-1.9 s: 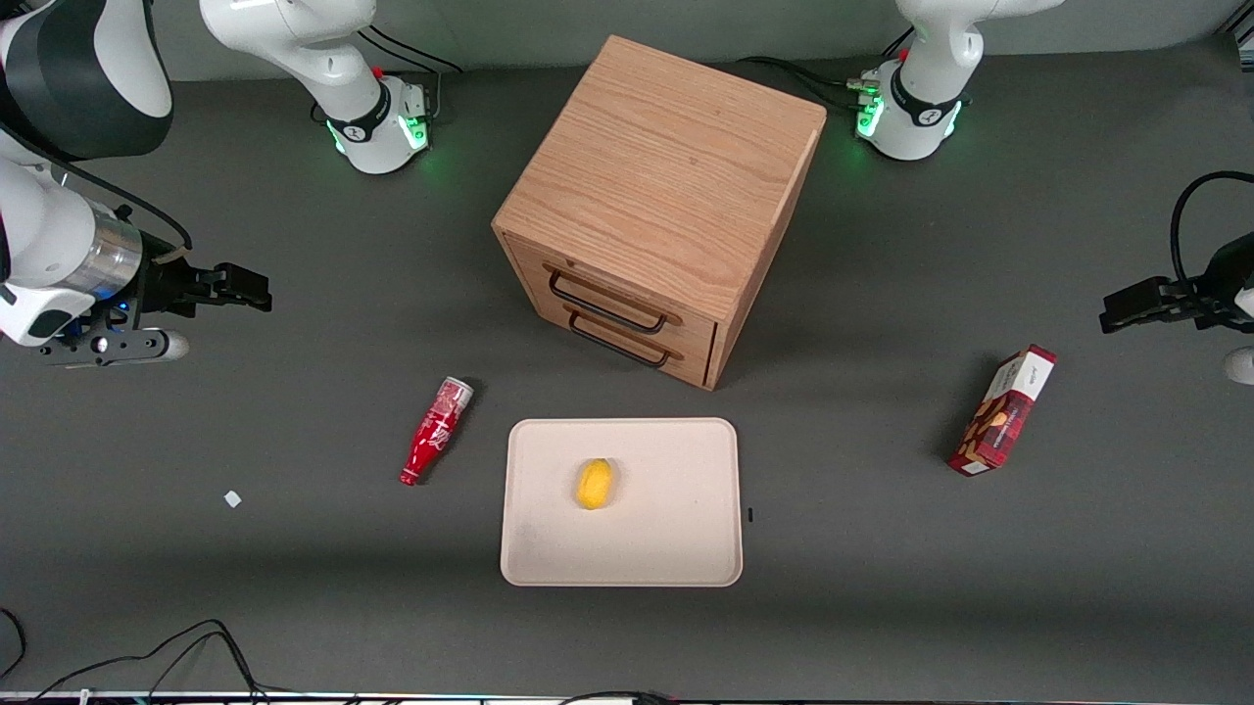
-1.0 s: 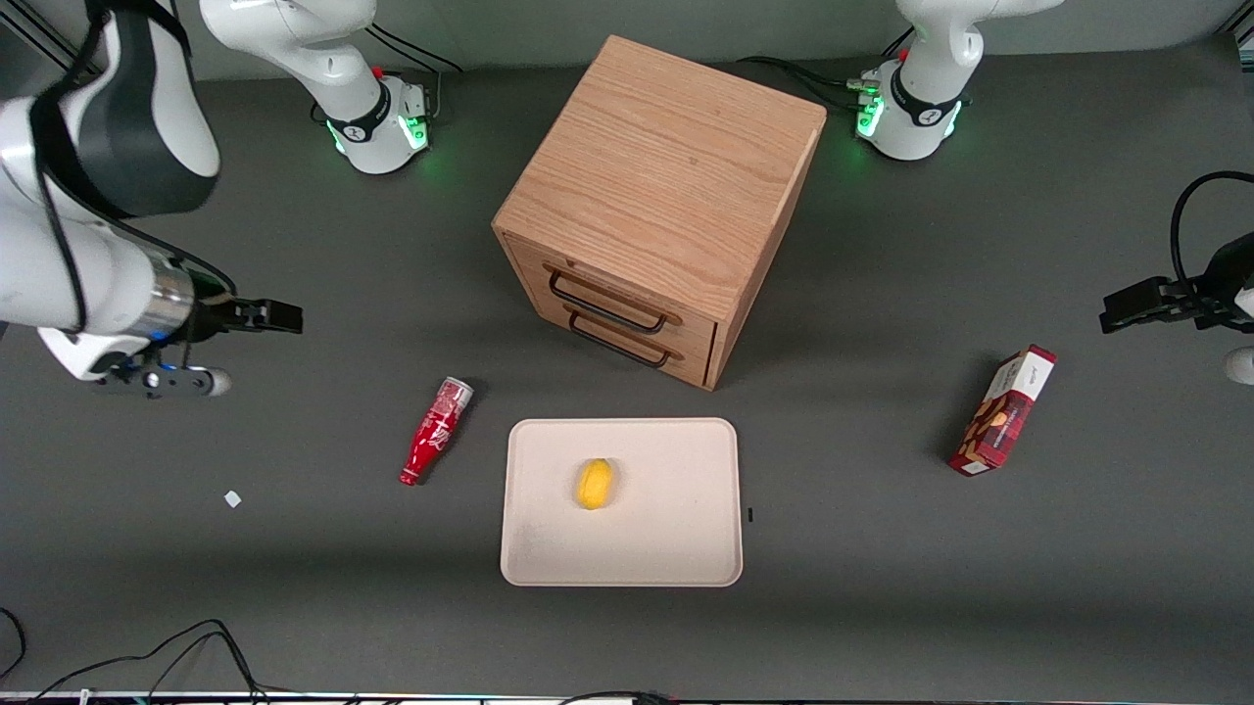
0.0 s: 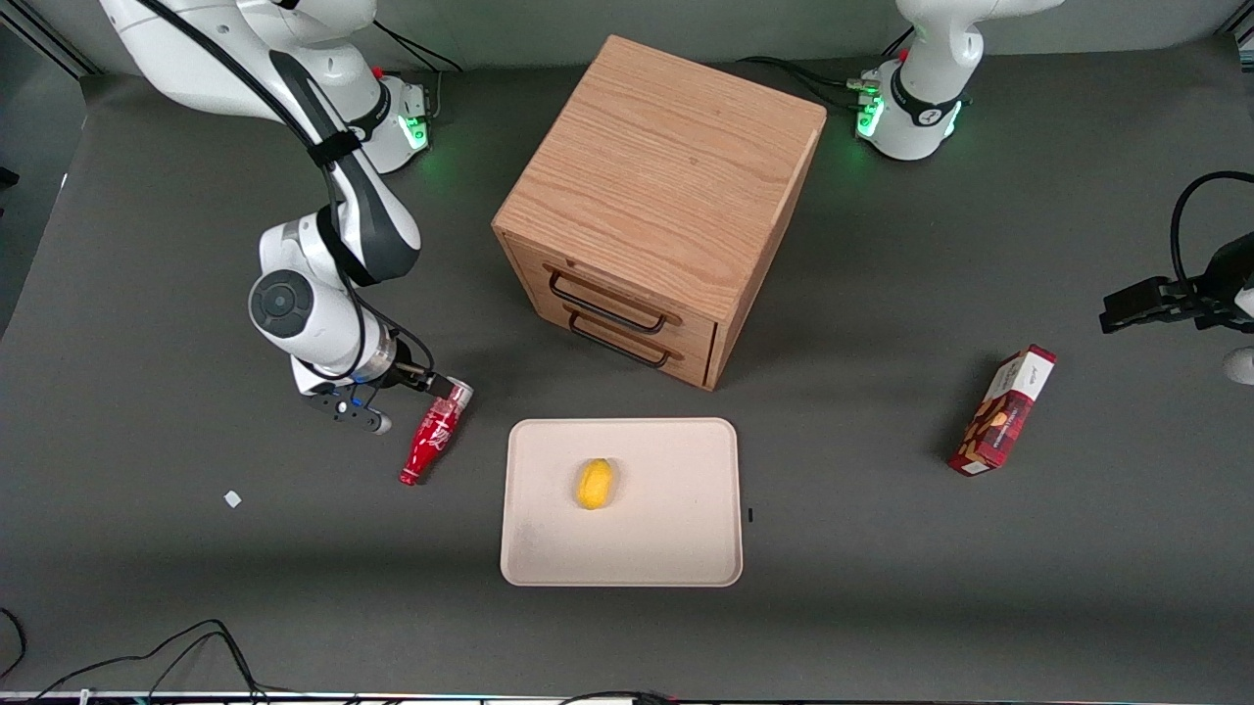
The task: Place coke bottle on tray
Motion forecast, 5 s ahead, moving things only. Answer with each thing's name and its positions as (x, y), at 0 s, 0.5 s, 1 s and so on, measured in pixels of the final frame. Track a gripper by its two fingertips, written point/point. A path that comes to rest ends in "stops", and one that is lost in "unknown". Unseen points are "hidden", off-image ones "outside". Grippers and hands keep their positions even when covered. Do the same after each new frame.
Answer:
red coke bottle: (437, 429) (437, 429) (437, 429) (439, 431) (442, 432) (439, 435) (413, 431) (354, 408) (383, 440) (431, 480) (462, 491)
gripper: (398, 375)/(445, 394) (419, 396)/(460, 417) (427, 408)/(468, 428) (430, 413)/(470, 433) (440, 419)/(464, 431) (439, 420)/(462, 432) (414, 415)/(439, 429) (351, 386)/(382, 402) (338, 398)/(370, 414) (439, 466)/(470, 476) (497, 490)/(529, 491)

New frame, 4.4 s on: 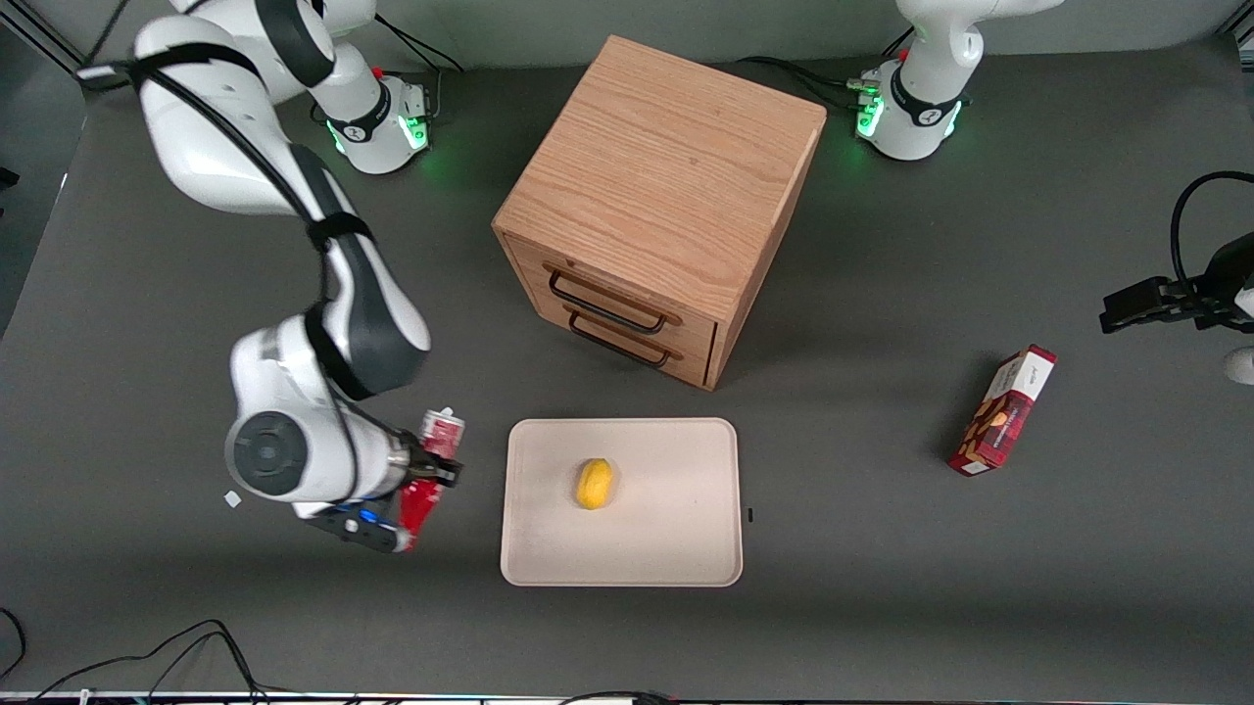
red coke bottle: (427, 478) (457, 489) (488, 501) (518, 513) (523, 512) (527, 511) (527, 511) (533, 511) (543, 512) (552, 512) (560, 513)
gripper: (421, 456)/(453, 467) (493, 489)/(525, 490) (502, 498)/(533, 499) (505, 499)/(535, 499) (500, 499)/(540, 500) (493, 499)/(545, 501) (492, 500)/(545, 501) (479, 491)/(533, 493) (405, 438)/(464, 439) (300, 360)/(364, 357) (206, 304)/(272, 300)

